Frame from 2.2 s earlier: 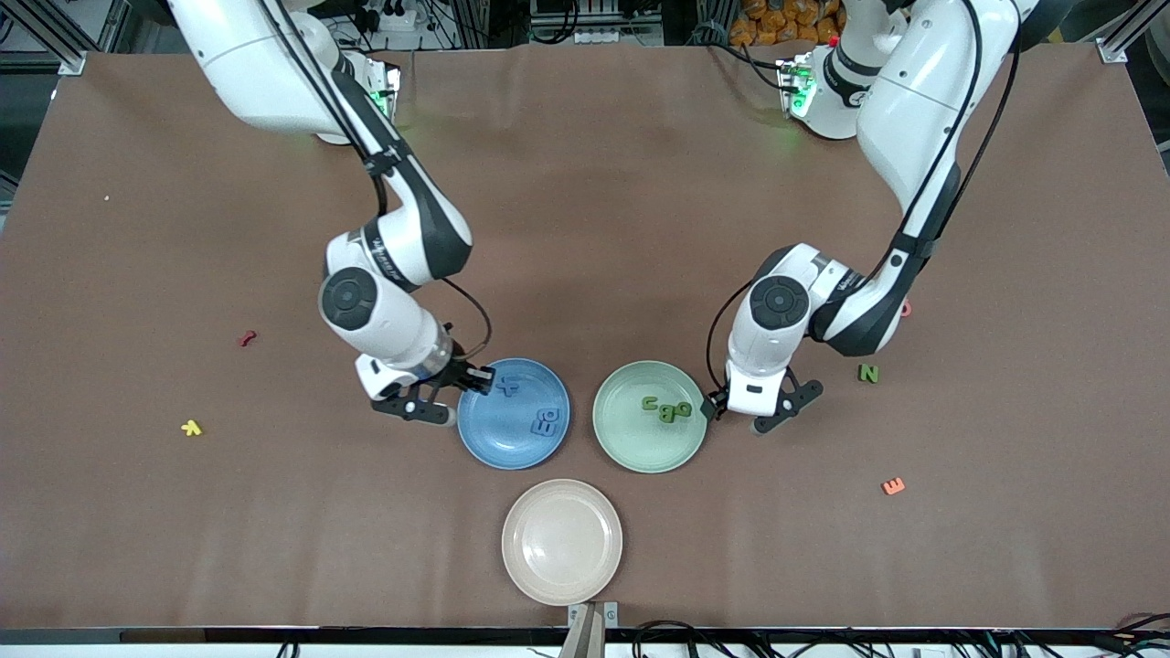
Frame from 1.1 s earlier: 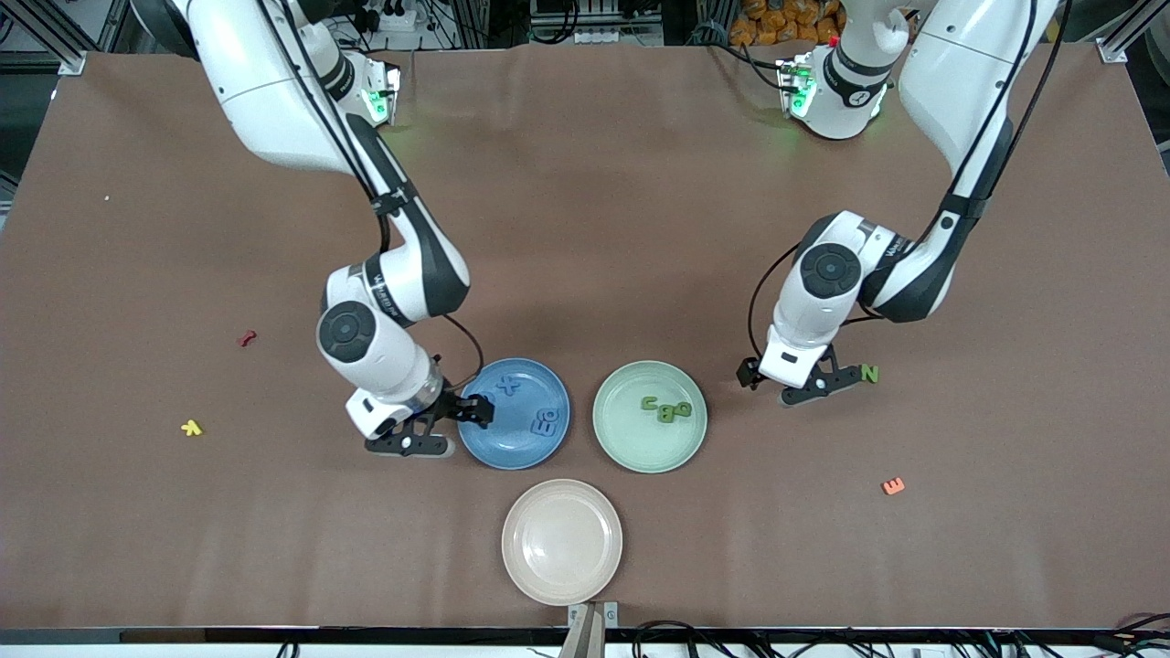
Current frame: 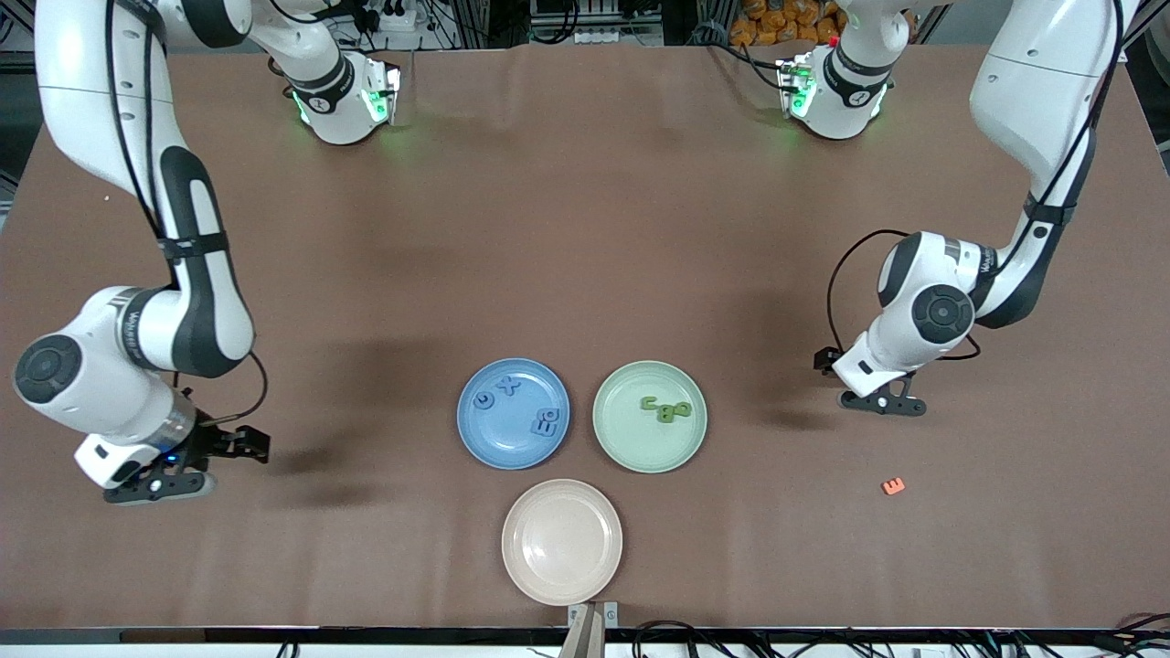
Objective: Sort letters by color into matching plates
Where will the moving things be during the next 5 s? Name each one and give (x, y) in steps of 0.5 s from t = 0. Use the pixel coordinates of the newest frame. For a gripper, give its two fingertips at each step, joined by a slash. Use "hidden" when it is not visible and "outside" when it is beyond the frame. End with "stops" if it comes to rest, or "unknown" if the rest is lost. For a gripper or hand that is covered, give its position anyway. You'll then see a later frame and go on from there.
robot's left gripper: (829, 368)/(879, 373) (842, 365)/(892, 373) (850, 363)/(899, 372) (845, 363)/(893, 371) (846, 365)/(894, 373) (853, 372)/(879, 374) (855, 373)/(872, 374) (827, 388)/(844, 386) (781, 392)/(797, 388) (736, 397)/(752, 391) (661, 388)/(676, 380)
robot's right gripper: (207, 465)/(263, 458) (153, 462)/(214, 455) (101, 396)/(165, 388) (60, 315)/(127, 310) (63, 256)/(133, 254) (79, 257)/(154, 260) (94, 274)/(168, 277) stops

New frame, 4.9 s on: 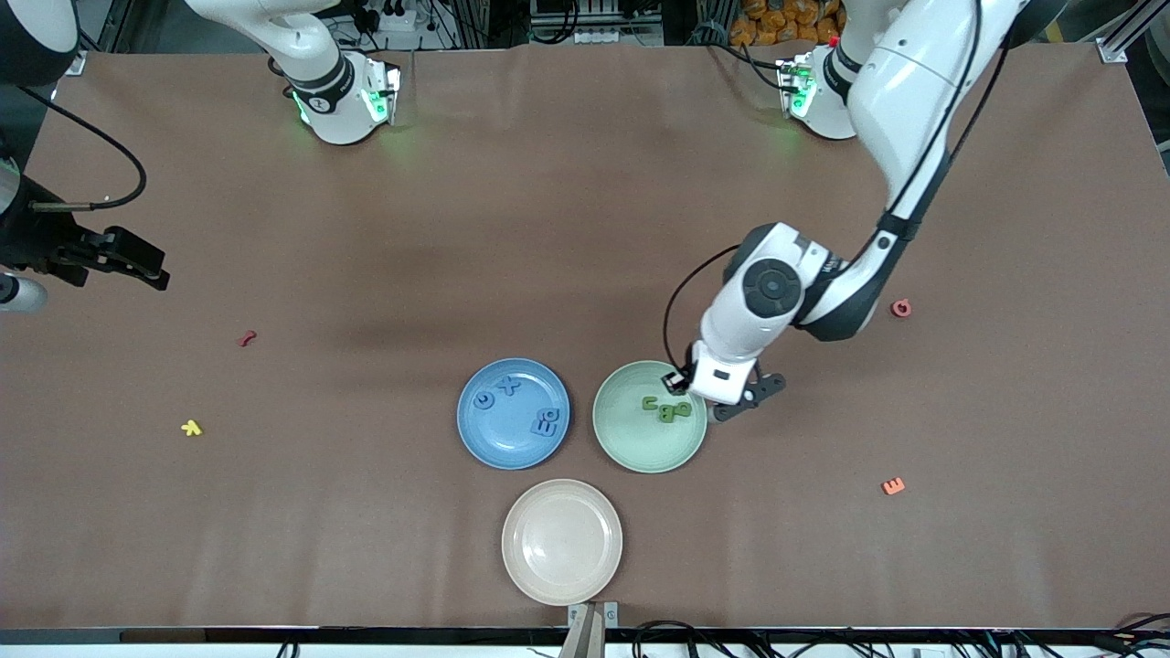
robot's left gripper: (680, 390)/(695, 382) (637, 390)/(652, 381) (636, 405)/(674, 383) (720, 430)/(766, 411) (785, 402)/(832, 382) (810, 347)/(856, 329) (812, 316)/(862, 302) (828, 297)/(882, 282) (868, 308)/(930, 292) (901, 294)/(972, 280) (927, 264)/(1007, 261)

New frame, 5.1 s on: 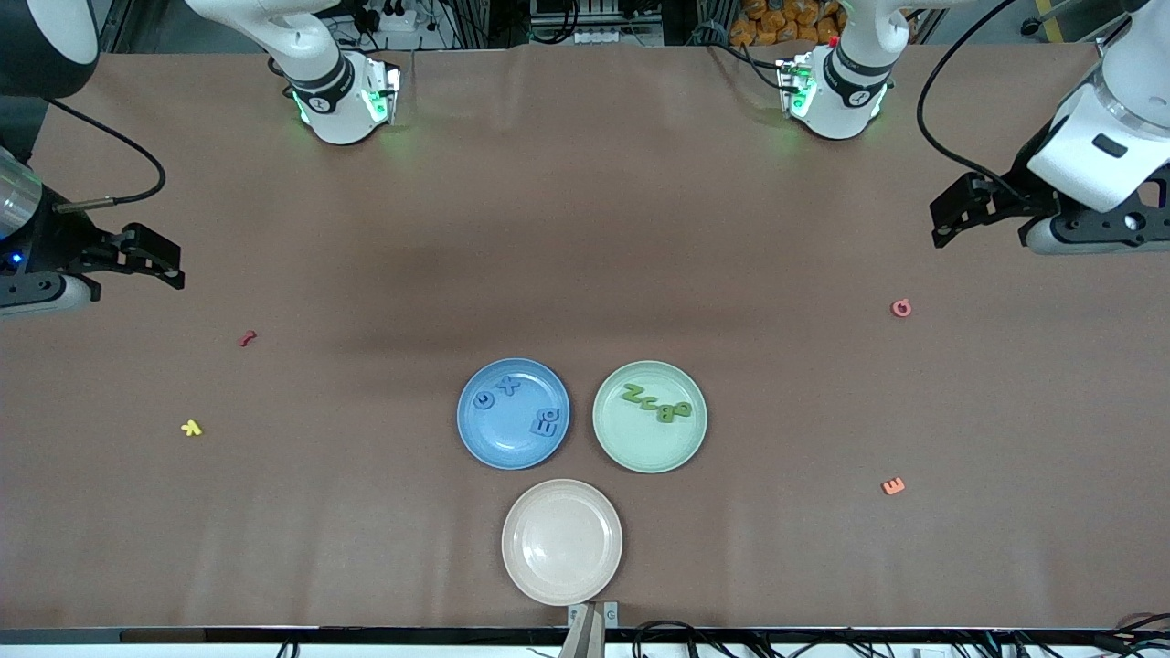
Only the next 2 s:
robot's left gripper: (936, 247)/(1016, 243) (939, 232)/(1015, 228) (950, 231)/(1030, 229) (962, 222)/(1045, 220) (955, 210)/(1036, 212)

